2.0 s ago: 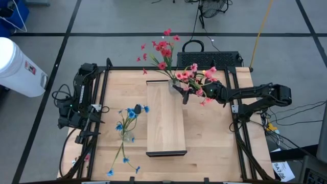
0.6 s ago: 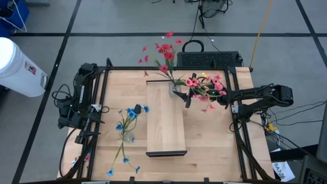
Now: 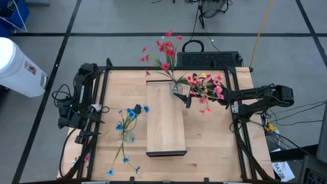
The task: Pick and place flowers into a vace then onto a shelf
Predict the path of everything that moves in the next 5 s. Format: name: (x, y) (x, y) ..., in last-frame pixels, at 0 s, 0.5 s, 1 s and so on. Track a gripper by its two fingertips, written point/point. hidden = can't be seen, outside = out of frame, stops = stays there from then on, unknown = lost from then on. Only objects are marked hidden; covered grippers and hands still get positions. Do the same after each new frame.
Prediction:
robot's left gripper: (104, 124)/(101, 134) (104, 124)/(101, 134) (104, 124)/(101, 134) (104, 124)/(101, 134) (104, 124)/(101, 134) (104, 124)/(101, 134) (104, 124)/(101, 134) (104, 124)/(101, 134) (104, 124)/(101, 134) (104, 124)/(100, 134) (93, 131)/(87, 142)
robot's right gripper: (173, 92)/(176, 81) (173, 96)/(176, 83) (173, 95)/(177, 83) (174, 95)/(178, 82) (176, 93)/(180, 81) (178, 93)/(183, 81) (180, 94)/(185, 83) (182, 98)/(187, 87) (185, 104)/(189, 94) stops

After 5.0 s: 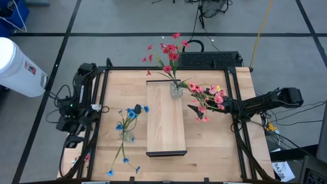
glass vase with blue flowers: (127, 132) (127, 132) (127, 133) (128, 134) (128, 134) (128, 134) (129, 134) (130, 134) (132, 133) (134, 132) (135, 130)
robot's left gripper: (93, 131)/(87, 142) (98, 129)/(92, 140) (119, 110)/(121, 118) (122, 123)/(122, 132) (117, 127)/(116, 135) (117, 135)/(116, 138) (122, 132)/(122, 134) (124, 129)/(123, 137) (127, 129)/(127, 138) (130, 125)/(131, 134) (131, 124)/(132, 132)

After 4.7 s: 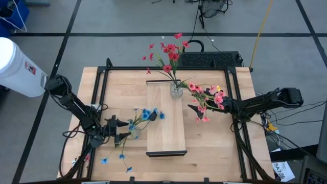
glass vase with blue flowers: (135, 131) (136, 130) (136, 129) (137, 128) (141, 130) (142, 128) (142, 128) (143, 125) (143, 124) stops
robot's left gripper: (130, 124)/(132, 133) (130, 121)/(132, 130) (132, 120)/(134, 129) (132, 121)/(134, 130) (133, 124)/(134, 135) (134, 119)/(136, 129) (137, 120)/(138, 129) (139, 119)/(140, 127) (141, 116)/(142, 125) stops

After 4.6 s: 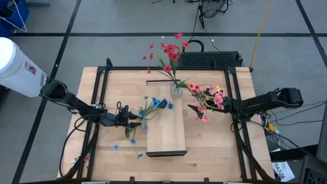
glass vase with blue flowers: (144, 122) (143, 122) (143, 123) (141, 123) (135, 123) (134, 122) (142, 121) (155, 121) (168, 122) (167, 125) (167, 124)
robot's left gripper: (142, 118)/(142, 123) (142, 117)/(142, 126) (142, 120)/(142, 125) (142, 121)/(141, 127) (136, 123)/(134, 128) (137, 121)/(135, 128) (147, 123)/(146, 130) (160, 124)/(158, 130) (165, 123)/(164, 129) (165, 124)/(163, 132) (166, 122)/(164, 132)

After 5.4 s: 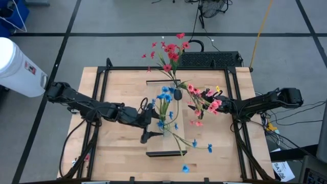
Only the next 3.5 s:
robot's left gripper: (166, 119)/(164, 133) (158, 120)/(156, 136) (140, 120)/(137, 135) (128, 114)/(125, 128) stops
robot's right gripper: (188, 104)/(192, 95) (188, 104)/(192, 95) (190, 102)/(191, 99) (200, 100)/(200, 100) (205, 103)/(205, 103) stops

